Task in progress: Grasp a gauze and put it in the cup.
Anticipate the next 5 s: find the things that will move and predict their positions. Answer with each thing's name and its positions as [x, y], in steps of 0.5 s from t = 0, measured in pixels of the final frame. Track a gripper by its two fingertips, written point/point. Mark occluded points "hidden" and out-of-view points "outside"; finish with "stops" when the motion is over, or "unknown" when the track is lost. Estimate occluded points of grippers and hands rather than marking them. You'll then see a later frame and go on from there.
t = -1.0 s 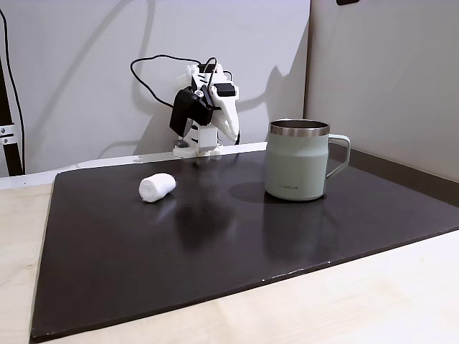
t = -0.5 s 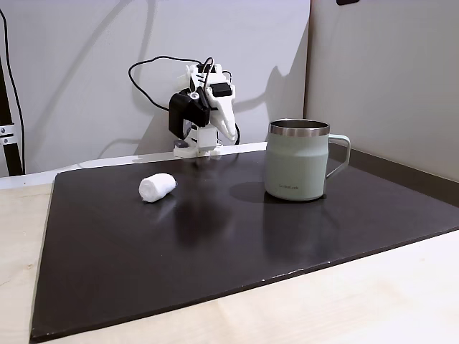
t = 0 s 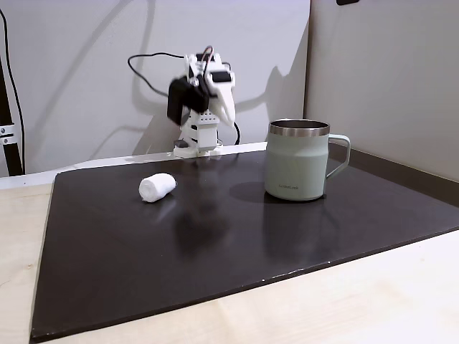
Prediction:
white gauze roll: [157, 187] [157, 187] [157, 187] [157, 187] [157, 187] [157, 187] [157, 180] [159, 144] [160, 108] [187, 85] [254, 82]
white robot gripper: [228, 125]/[232, 125] [209, 84]/[213, 83] [189, 102]/[202, 102] [168, 120]/[190, 122] [151, 142]/[181, 144] [149, 174]/[177, 178] [149, 183]/[178, 187] [151, 150]/[178, 156] [153, 118]/[177, 125] [182, 97]/[203, 104] [251, 93]/[268, 98]

